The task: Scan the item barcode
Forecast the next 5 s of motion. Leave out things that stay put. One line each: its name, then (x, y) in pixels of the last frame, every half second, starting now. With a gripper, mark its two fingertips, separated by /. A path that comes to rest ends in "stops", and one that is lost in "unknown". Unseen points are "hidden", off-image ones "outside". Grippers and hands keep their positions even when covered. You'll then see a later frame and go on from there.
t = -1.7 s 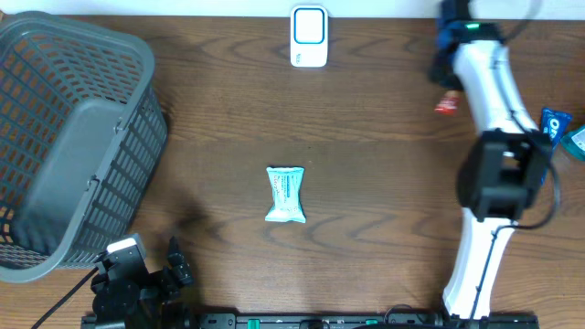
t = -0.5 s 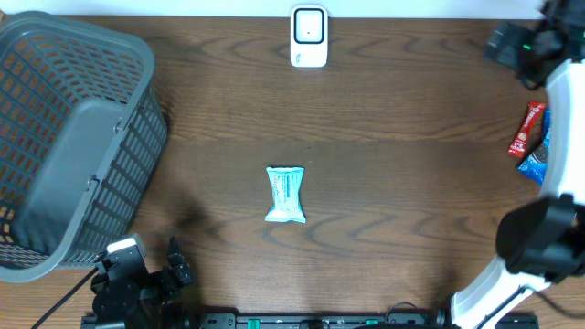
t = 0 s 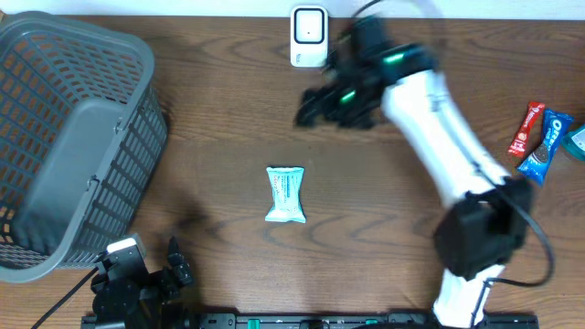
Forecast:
light teal wipes packet: (285, 194) (285, 194) (285, 193) (284, 192) (275, 186) (255, 174) (235, 162) (249, 126) (277, 67) (302, 16) (325, 22)
robot's right gripper: (292, 129)/(332, 130) (266, 197)/(307, 191) (283, 200)/(305, 196) (314, 201)/(315, 201) (258, 205)/(259, 205) (233, 169)/(234, 169) (228, 163)/(229, 164) (265, 152)/(266, 153) (277, 56)/(279, 56) outside (313, 11)/(314, 11)

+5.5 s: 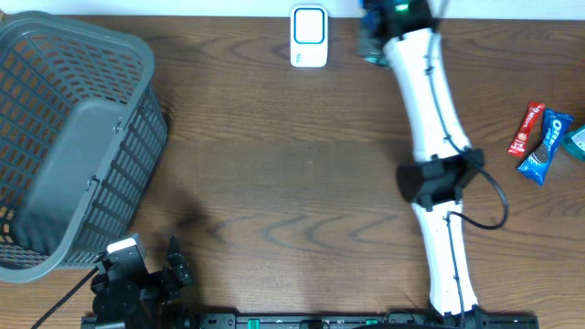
light teal wipes packet: (376, 45) (485, 87) (515, 109) stops
robot's right gripper: (396, 46)/(398, 46) (536, 80)/(537, 80) (501, 101)/(543, 119) (550, 34)/outside (554, 62)/outside outside outside (506, 167)/(563, 182) (480, 173)/(524, 194) (465, 179)/(509, 199) (458, 179)/(505, 197)

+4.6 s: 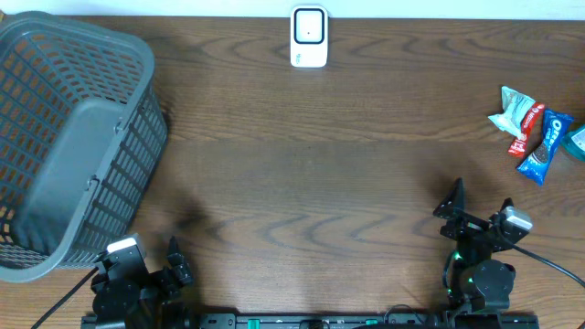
robot's left gripper: (121, 257)/(172, 240) (121, 257)/(172, 240) (117, 236)/(169, 220) (134, 189)/(185, 183) (150, 187)/(199, 186) stops

